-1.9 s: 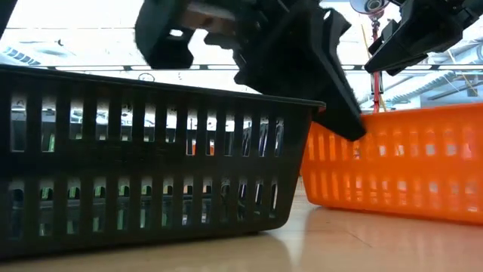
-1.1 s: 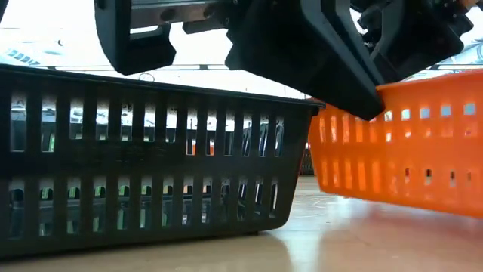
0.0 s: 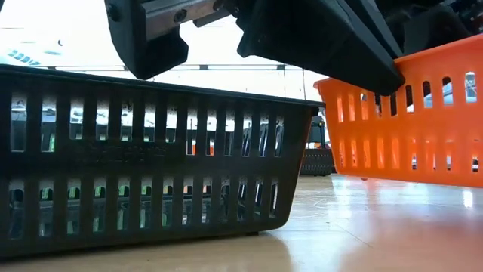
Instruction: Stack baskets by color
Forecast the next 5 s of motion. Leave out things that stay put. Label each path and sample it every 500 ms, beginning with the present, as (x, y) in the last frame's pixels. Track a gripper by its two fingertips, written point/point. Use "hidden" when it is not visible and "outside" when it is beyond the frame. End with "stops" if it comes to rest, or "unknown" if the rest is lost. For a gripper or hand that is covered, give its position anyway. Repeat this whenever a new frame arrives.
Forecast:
orange plastic basket: (409, 117) (415, 112) (425, 66) hidden hidden hidden hidden hidden hidden hidden hidden
robot's left gripper: (393, 101)/(390, 104) (406, 87)/(404, 89) outside/(376, 11) outside (240, 8)/(241, 8) (244, 18)/(246, 18) (246, 21)/(247, 22) (248, 27)/(249, 28) (260, 18)/(262, 17) (260, 18)/(262, 17) (267, 12)/(269, 9)
robot's right gripper: (380, 132)/(365, 133) (380, 136)/(378, 136) (411, 95)/(410, 95) outside outside outside outside outside outside outside outside

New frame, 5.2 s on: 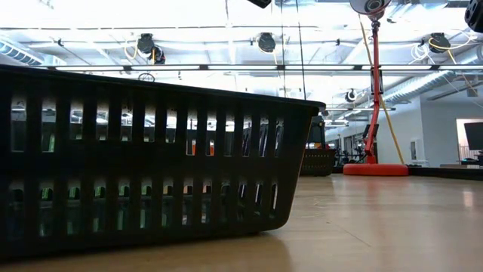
green plastic basket: (94, 162) (94, 162) (94, 162) (94, 162) (94, 162) (94, 162) (91, 144) (98, 82) (104, 88) (110, 94) (109, 114)
robot's left gripper: (268, 11)/(271, 7) (267, 12)/(269, 9) (218, 50)/(221, 46) (143, 116)/(147, 117) (111, 137)/(117, 139) (107, 151)/(113, 154) (111, 138)/(112, 139) (119, 73)/(119, 73) (138, 77)/(138, 77) (125, 84)/(126, 85) (127, 106)/(128, 106)
robot's right gripper: outside outside outside/(443, 5) (427, 42)/(413, 45) (419, 50)/(405, 52) (413, 39)/(399, 41) (413, 39)/(399, 41) (408, 48)/(394, 49) (377, 65)/(368, 63) stops

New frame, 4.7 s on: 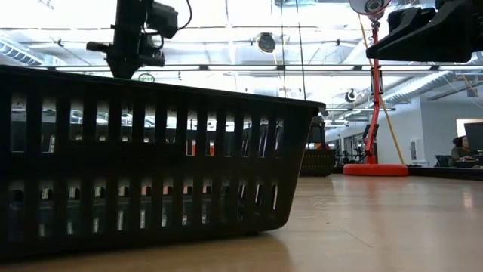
green plastic basket: (110, 104) (109, 121) (106, 137) (106, 138) (103, 156) stops
robot's left gripper: (122, 90)/(123, 90) (124, 117)/(125, 117) (119, 130)/(120, 130) (120, 130)/(121, 130) (118, 139)/(122, 141) (123, 125)/(135, 128) (163, 85)/(172, 84) (188, 51)/(191, 45) (202, 61)/(200, 46) (128, 52)/(78, 3) (66, 76)/outside
robot's right gripper: (376, 62)/(368, 61) (378, 68)/(369, 66) (379, 75)/(370, 72) (379, 75)/(370, 72) (379, 74)/(370, 72) (379, 74)/(370, 71) (370, 52)/(362, 53) (364, 46)/(358, 50) (374, 27)/(365, 38) (376, 12)/(367, 26) (397, 5)/(385, 22)

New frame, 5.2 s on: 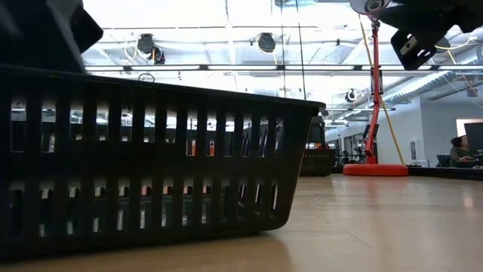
black plastic basket: (147, 162) (147, 162) (147, 162) (136, 145) (136, 139) (176, 66) (213, 14) (223, 21) (229, 26) (239, 32) (244, 44)
robot's left gripper: (84, 117)/outside (74, 90)/outside (58, 70)/outside outside (37, 188)/(5, 194) (165, 35)/(164, 34) outside (213, 14)/(213, 13) (222, 22)/(222, 22) (234, 30)/(234, 30) (239, 22)/(239, 21)
robot's right gripper: (389, 10)/(378, 25) (375, 14)/(367, 28) (374, 25)/(367, 38) (372, 18)/(363, 31) (365, 17)/(357, 29) outside outside outside (277, 2)/(276, 8) (278, 10)/(277, 15) (281, 38)/(281, 39)

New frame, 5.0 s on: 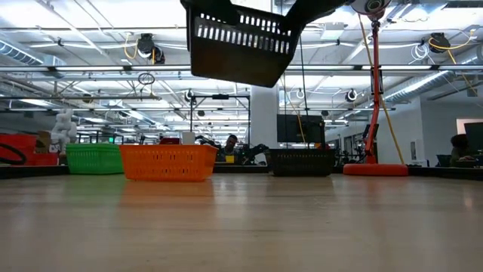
black plastic basket: (244, 44) (247, 48) (254, 51) (283, 70) (294, 102) (298, 118) (295, 138) (296, 141) (300, 159) stops
robot's left gripper: (239, 22)/(239, 21) (245, 14)/(245, 11) outside outside (221, 13)/(224, 10) (222, 26)/(226, 23) (224, 32)/(227, 29) (224, 32)/(227, 28) (220, 37)/(221, 34) (199, 78)/(194, 79) (177, 112)/(171, 115)
robot's right gripper: (281, 38)/(281, 39) (280, 45)/(280, 45) (290, 49)/(289, 49) (311, 63)/(311, 63) (316, 96)/(316, 95) (319, 109)/(318, 108) (315, 126)/(315, 126) (317, 129)/(317, 128) (318, 128)/(315, 125) (314, 83)/(312, 81) (320, 54)/(316, 55)

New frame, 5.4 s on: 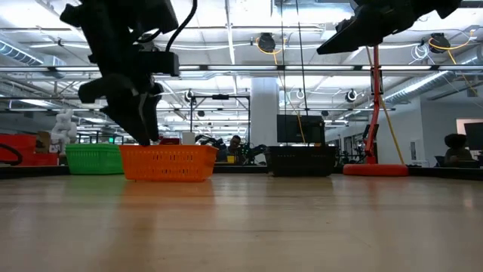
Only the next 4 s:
orange plastic basket: (168, 162) (168, 162) (168, 162) (199, 122) (231, 80) (272, 30) (366, 39) (381, 44) (381, 49)
robot's left gripper: (159, 141)/(151, 147) (173, 145)/(165, 151) (168, 152)/(167, 152) (184, 124)/(183, 125) (207, 62)/(206, 63) (228, 9)/(227, 9) (314, 26)/(312, 28) (327, 37)/(324, 39) (323, 42)/(323, 43)
robot's right gripper: (323, 49)/(318, 51) (323, 48)/(318, 50) (319, 36)/(314, 39) (319, 13)/(313, 18) outside outside/(290, 1) (318, 34)/(309, 41) (319, 63)/(305, 71) (327, 81)/(313, 88)

